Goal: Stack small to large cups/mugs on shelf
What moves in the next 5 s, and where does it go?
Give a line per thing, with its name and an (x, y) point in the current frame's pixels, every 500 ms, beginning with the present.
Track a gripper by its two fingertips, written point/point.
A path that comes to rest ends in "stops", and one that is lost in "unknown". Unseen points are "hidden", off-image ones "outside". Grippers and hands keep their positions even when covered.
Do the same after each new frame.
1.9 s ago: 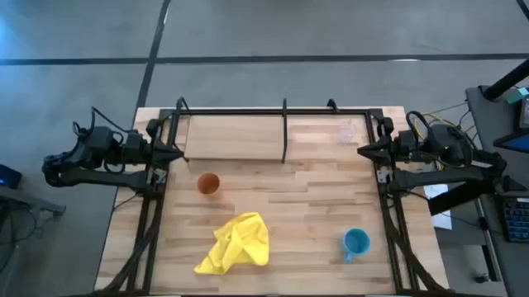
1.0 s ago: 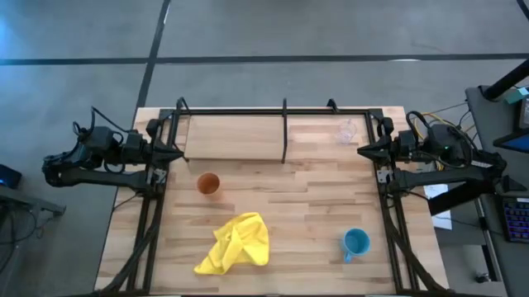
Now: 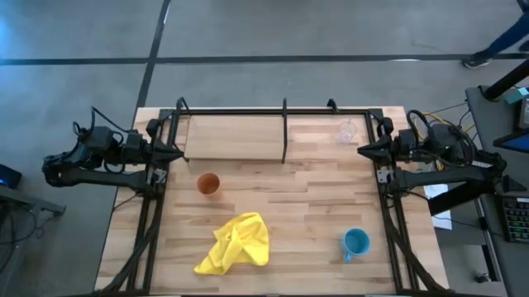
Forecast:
robot's left gripper: (192, 157)/(192, 157) (192, 155)/(192, 155) (176, 140)/(176, 140) (170, 136)/(170, 136) (182, 135)/(181, 140) (193, 127)/(193, 135) (181, 115)/(181, 123) (194, 116)/(194, 124) stops
robot's right gripper: (356, 150)/(356, 150) (355, 150)/(354, 149) (339, 146)/(338, 145) (351, 136)/(351, 134) (343, 140)/(344, 134) (352, 134)/(355, 129) (355, 134)/(358, 131) (348, 134)/(351, 132) (345, 133)/(349, 130) (344, 135)/(348, 132) (342, 135)/(345, 132)

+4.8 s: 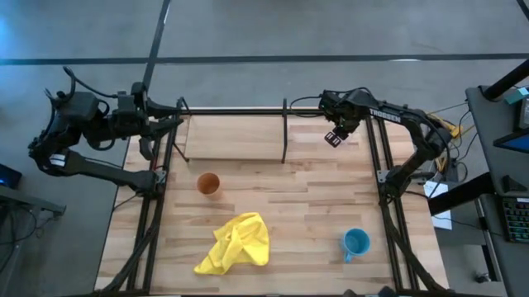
small clear glass mug: (346, 132) (346, 132) (346, 132) (346, 132) (346, 132) hidden hidden (310, 71) (293, 79) (275, 91) (264, 102)
robot's right gripper: (343, 135)/(346, 132) (341, 136)/(344, 133) (340, 135)/(343, 132) (340, 136)/(343, 133) (339, 134)/(340, 133) (339, 133)/(339, 133) (335, 110)/(335, 110) (321, 80)/(321, 80) (298, 86)/(298, 86) (272, 97)/(272, 97) (268, 110)/(268, 110)

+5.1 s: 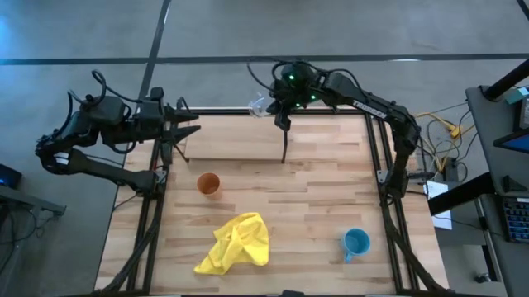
small clear glass mug: (261, 105) hidden hidden hidden hidden hidden hidden hidden hidden (270, 130) (270, 130)
robot's left gripper: (199, 117)/(201, 126) (200, 118)/(202, 126) (206, 120)/(208, 128) stops
robot's right gripper: (267, 111)/(267, 111) (266, 119)/(266, 119) (271, 126)/(271, 126) (270, 131)/(270, 131) (271, 132)/(271, 132) (271, 133)/(271, 133) (272, 136)/(272, 136) (270, 136)/(270, 135) (269, 136)/(270, 133) (270, 125)/(271, 123) (292, 129)/(294, 126)

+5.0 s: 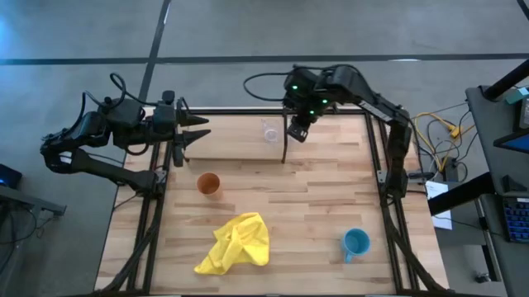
robot's left gripper: (209, 121)/(210, 129) (209, 122)/(211, 130) (210, 122)/(211, 130) (210, 122)/(211, 130) (210, 123)/(212, 131) (214, 126)/(215, 134) (218, 127)/(219, 135) (225, 130)/(227, 138) stops
robot's right gripper: (292, 129)/(294, 126) (309, 130)/(310, 127) (314, 137)/(315, 134) (316, 160)/(316, 157) (341, 187)/(341, 183) (367, 199)/(369, 196) (365, 225)/(367, 223) (364, 229)/(366, 227) (362, 229)/(362, 226) (348, 228)/(347, 226) (348, 232)/(347, 230)

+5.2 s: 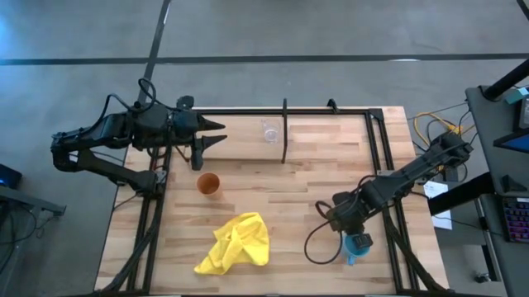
blue mug: (355, 246) (355, 246) (354, 246) (350, 244) (341, 239) (314, 222) (282, 201) (262, 187) (259, 184) (256, 182) (254, 181)
robot's left gripper: (225, 127)/(226, 135) (225, 127)/(226, 135) (225, 127)/(226, 135) (225, 127)/(226, 135) (225, 127)/(226, 135) (225, 127)/(226, 135) (225, 127)/(227, 135) (220, 136)/(221, 143) (214, 135)/(215, 142) stops
robot's right gripper: (345, 232)/(344, 229) (350, 232)/(349, 229) (350, 234)/(349, 231) (348, 235)/(347, 233) (344, 231)/(344, 230) (318, 207)/(318, 207) (287, 183)/(288, 183) (271, 178)/(271, 178) (264, 177)/(264, 177) (264, 173)/(265, 172) (260, 172)/(262, 169)

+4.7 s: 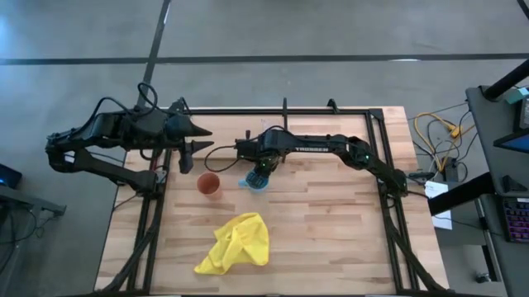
robot's left gripper: (212, 134)/(213, 142) (213, 134)/(214, 142) (218, 140)/(220, 147) (237, 158)/(240, 163) (246, 166)/(250, 170) (244, 174)/(249, 177) (243, 177)/(249, 180) (244, 180)/(248, 182) (247, 178)/(247, 178) (249, 174)/(249, 174) (248, 164)/(248, 164)
robot's right gripper: (264, 172)/(265, 171) (256, 169)/(258, 167) (259, 159)/(261, 157) (280, 146)/(282, 144) (291, 141)/(292, 139) stops

